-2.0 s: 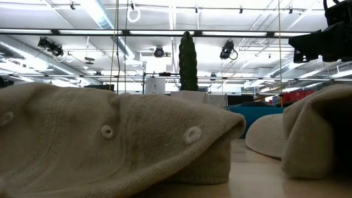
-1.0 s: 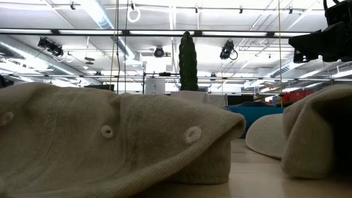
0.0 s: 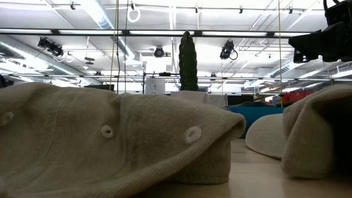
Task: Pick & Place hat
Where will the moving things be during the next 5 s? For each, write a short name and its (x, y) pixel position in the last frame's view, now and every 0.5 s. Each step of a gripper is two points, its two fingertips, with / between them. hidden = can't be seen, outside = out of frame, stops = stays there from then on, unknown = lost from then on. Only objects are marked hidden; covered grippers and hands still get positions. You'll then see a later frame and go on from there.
beige baseball cap: hidden (30, 74) (94, 72) (130, 88) hidden hidden hidden hidden hidden hidden hidden
robot's left gripper: outside outside (89, 60)/(89, 60) (137, 71)/(137, 71) (136, 100)/(136, 100) (138, 103)/(138, 103) (128, 102)/(128, 102) (127, 103)/(125, 101) (131, 75)/(127, 69) (111, 47)/(99, 34) (105, 69)/(82, 55)

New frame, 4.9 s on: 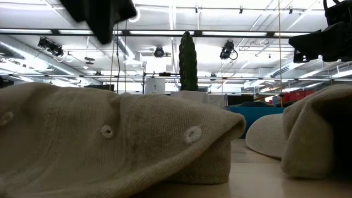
beige baseball cap: (107, 140) (108, 144) (103, 142) (98, 140) (93, 139) (90, 141) (84, 137) (67, 106) (61, 76) (105, 48) (122, 62)
robot's left gripper: (112, 46)/(93, 27) (110, 112)/(91, 112) (79, 138)/(76, 138) (91, 77)/(89, 76) (100, 84)/(84, 83) (105, 101)/(81, 103) (87, 129)/(82, 130) (69, 95)/(68, 95) (87, 43)/(86, 43) (132, 23)/(132, 23) (142, 50)/(142, 50)

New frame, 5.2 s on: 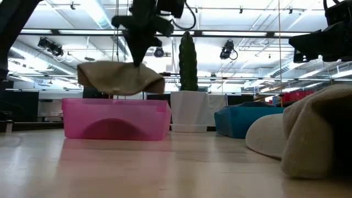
beige baseball cap: (117, 124) (117, 124) (124, 124) (126, 124) (127, 124) (128, 124) (127, 124) (126, 124) (126, 124) (126, 124) (120, 124)
beige baseball cap: (121, 79) (122, 95) (127, 101) (132, 101) (135, 101) (137, 102) (134, 101) (133, 100) (133, 100) (131, 106) (127, 107)
pink plastic bin: (116, 119) (116, 119) (126, 119) (131, 120) (133, 120) (135, 120) (132, 120) (131, 120) (131, 120) (131, 120) (126, 120)
robot's left gripper: (136, 65)/(136, 65) (132, 88)/(132, 88) (142, 106)/(142, 106) (150, 98)/(150, 98) (164, 97)/(164, 97) (153, 121)/(153, 121) (157, 102)/(152, 101) (142, 75)/(137, 71) (120, 75)/(120, 75) (122, 116)/(122, 116) (117, 125)/(117, 125)

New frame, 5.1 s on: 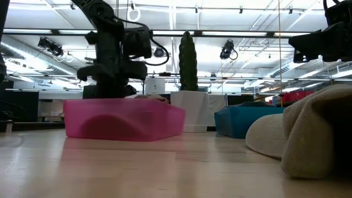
robot's left gripper: (116, 121)/(116, 121) (134, 91)/(134, 91) (139, 117)/(139, 117) (137, 118)/(137, 118) (152, 78)/(152, 78) (188, 35)/(187, 35) (211, 12)/(211, 11) (258, 29)/(258, 29) (287, 52)/(289, 50) (308, 58)/(326, 47) (315, 86)/(335, 82)

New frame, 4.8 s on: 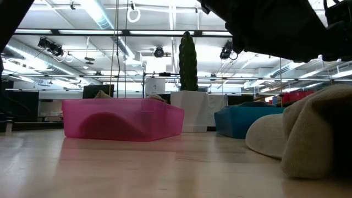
beige baseball cap: (322, 132) (320, 131) (308, 133) (279, 113) (225, 83) (187, 11) (152, 0) (142, 40) (132, 80) (134, 92) (131, 95)
robot's left gripper: (309, 56)/(327, 46) (321, 100)/(343, 99) (295, 111)/(304, 114) (271, 106)/(271, 106) (227, 56)/(227, 56) (191, 2)/(191, 2) outside (158, 31)/(158, 31) (148, 76)/(148, 76) (144, 104)/(144, 104) (144, 109)/(143, 109)

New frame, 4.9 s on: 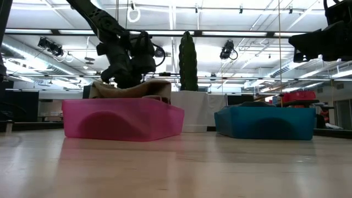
beige baseball cap: (117, 124) (122, 124) (122, 124) (122, 125) (126, 125) (132, 124) stops
beige baseball cap: (127, 108) (131, 108) (131, 108) (131, 110) (133, 111) (136, 111) stops
beige baseball cap: (130, 95) (134, 95) (134, 95) (133, 98) (134, 100) stops
pink plastic bin: (123, 120) (126, 120) (126, 120) (126, 120) (129, 120) (132, 120) stops
robot's left gripper: (142, 111)/(141, 111) (146, 96)/(144, 96) (121, 77)/(121, 77) (113, 99)/(113, 99) (106, 130)/(106, 130) (136, 86)/(136, 86) (159, 98)/(159, 98) (153, 124)/(153, 124) (171, 71)/(171, 70) (173, 65)/(173, 64) (146, 46)/(145, 45)

